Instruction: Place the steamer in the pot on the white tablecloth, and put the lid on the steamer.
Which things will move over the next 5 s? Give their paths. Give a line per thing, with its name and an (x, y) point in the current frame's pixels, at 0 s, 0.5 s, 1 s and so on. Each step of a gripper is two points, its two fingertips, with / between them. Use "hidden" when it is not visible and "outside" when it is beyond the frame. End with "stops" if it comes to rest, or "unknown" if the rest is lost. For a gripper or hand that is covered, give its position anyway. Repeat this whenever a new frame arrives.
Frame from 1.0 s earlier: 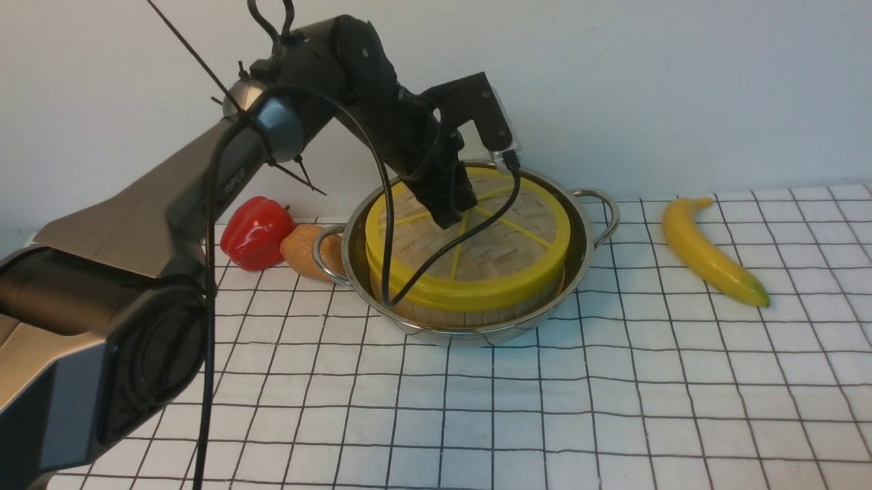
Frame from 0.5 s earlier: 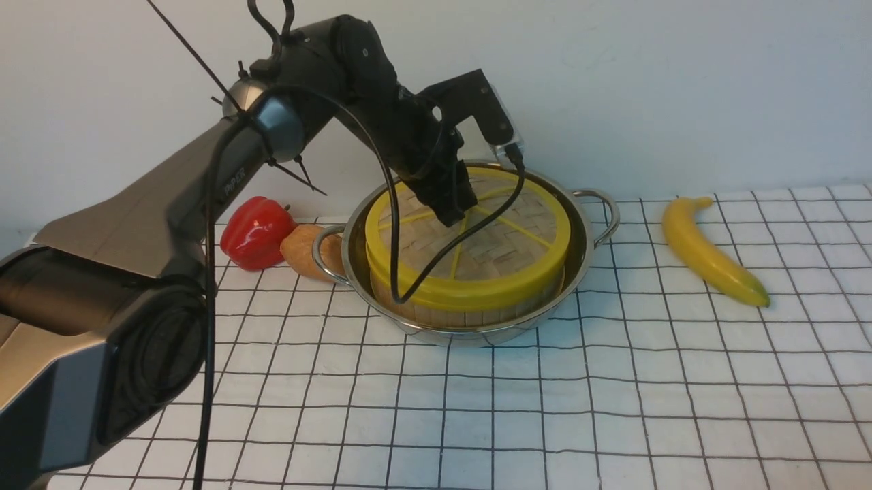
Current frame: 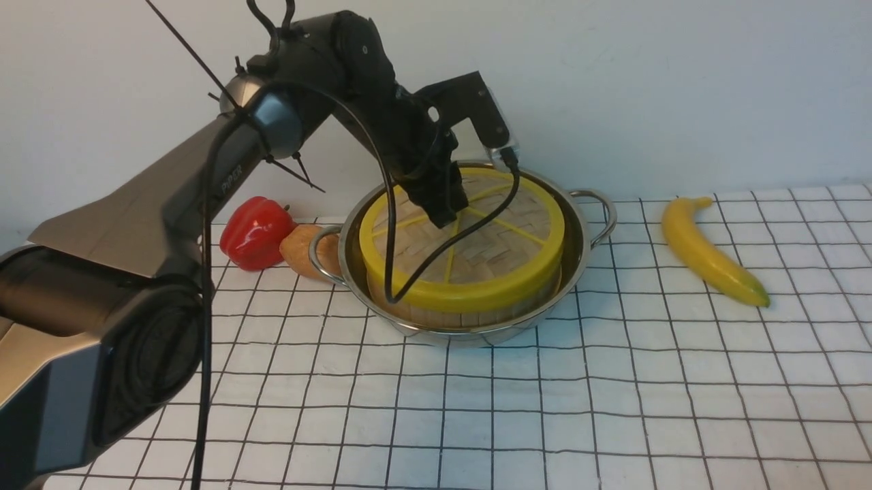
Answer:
robot's left gripper: (453, 199)/(457, 207) (453, 198)/(456, 206) (456, 197)/(459, 205) (460, 195)/(465, 208) (453, 113)/(477, 157) outside outside (54, 67)/(88, 75) outside/(9, 415) outside outside

